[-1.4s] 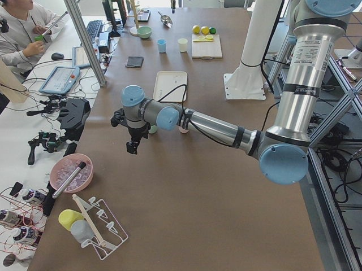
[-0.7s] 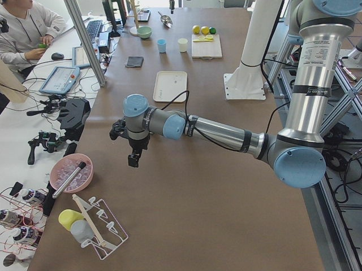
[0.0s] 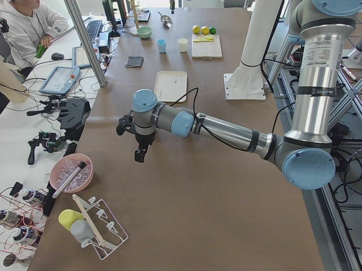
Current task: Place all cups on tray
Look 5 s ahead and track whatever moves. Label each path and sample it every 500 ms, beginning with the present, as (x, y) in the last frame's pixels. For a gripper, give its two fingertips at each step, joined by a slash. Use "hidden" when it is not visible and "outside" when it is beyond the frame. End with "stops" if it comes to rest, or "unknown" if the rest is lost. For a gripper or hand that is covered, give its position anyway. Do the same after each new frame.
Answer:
pink cup: hidden hidden hidden (184, 125) (184, 118) (182, 111) (182, 102) (182, 94) stops
left gripper: (137, 161)/(142, 162) (150, 152)/(154, 152) (163, 143)/(166, 142) (176, 133)/(179, 133) (178, 124)/(180, 124) (179, 115)/(181, 115) (178, 105)/(181, 104) (179, 96)/(181, 96) (177, 96)/(179, 95) (174, 96)/(175, 94) (170, 96)/(172, 95)
right gripper: (172, 14)/(173, 14) (174, 18)/(175, 18) (176, 23)/(177, 23) (178, 28)/(179, 28) (179, 33)/(180, 33) (180, 37)/(181, 37) (181, 40)/(182, 40) (182, 41)/(183, 41) (179, 45)/(181, 45) (177, 49)/(178, 49) (174, 52)/(176, 52)

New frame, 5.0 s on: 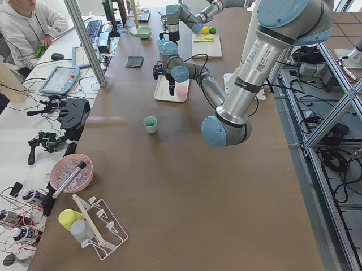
green cup: (150, 125) (150, 125) (150, 125) (150, 124) (150, 122) (150, 118) (153, 104) (156, 90) (159, 89) (161, 90) (163, 91)
left gripper: (171, 95)/(173, 94) (161, 105)/(163, 104) (151, 115)/(153, 114) (142, 124)/(145, 123) (143, 123)/(146, 123) (144, 120)/(147, 120) (148, 106)/(152, 106) (153, 92)/(156, 92) (151, 94)/(154, 94) (148, 96)/(151, 96) (146, 99)/(148, 99)
right gripper: (174, 52)/(176, 52) (171, 50)/(173, 50) (167, 48)/(169, 48) (164, 45)/(165, 45) (159, 38)/(160, 38) (155, 34)/(157, 34) (159, 38)/(161, 38) (163, 42)/(164, 42) (165, 49)/(166, 49) (166, 58)/(168, 58) (168, 64)/(169, 64)

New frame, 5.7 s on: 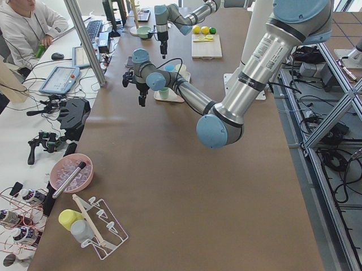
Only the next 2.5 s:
left gripper: (141, 106)/(144, 106) (137, 122)/(140, 123) (136, 140)/(139, 141) (142, 161)/(147, 162) (145, 166)/(149, 167) (145, 167)/(150, 168)
right gripper: (163, 59)/(165, 59) (162, 38)/(163, 38) (162, 21)/(163, 21) (167, 12)/(169, 12) stops

